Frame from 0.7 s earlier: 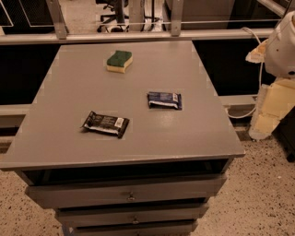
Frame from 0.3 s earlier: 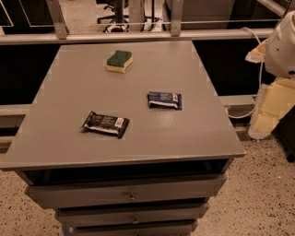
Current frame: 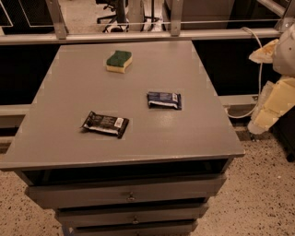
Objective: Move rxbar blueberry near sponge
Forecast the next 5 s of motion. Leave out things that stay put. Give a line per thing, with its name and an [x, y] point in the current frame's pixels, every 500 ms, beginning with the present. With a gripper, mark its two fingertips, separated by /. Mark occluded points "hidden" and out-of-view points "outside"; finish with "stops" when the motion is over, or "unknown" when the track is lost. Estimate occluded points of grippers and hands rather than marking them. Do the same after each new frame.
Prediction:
robot gripper with yellow fingers: [252, 130]/[250, 57] [238, 119]/[244, 57] [227, 116]/[236, 62] [218, 116]/[226, 66] [206, 115]/[216, 66] [196, 115]/[204, 69] [186, 114]/[192, 71] [177, 114]/[182, 74] [171, 114]/[177, 78] [166, 110]/[171, 85] [165, 105]/[168, 89]

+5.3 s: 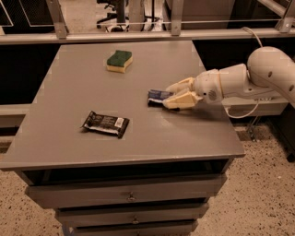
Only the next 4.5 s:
blue rxbar blueberry: [165, 99] [167, 87] [168, 76] [166, 67] [159, 62] [152, 61] [145, 62] [140, 63] stops
robot gripper with yellow fingers: [164, 103]/[167, 90] [166, 91]/[171, 78] [167, 79]/[173, 67] [164, 70]/[171, 59] [157, 64]/[165, 54] [149, 63]/[157, 53] [142, 63]/[150, 54] [135, 65]/[146, 53] [129, 68]/[147, 47] [128, 72]/[152, 48]

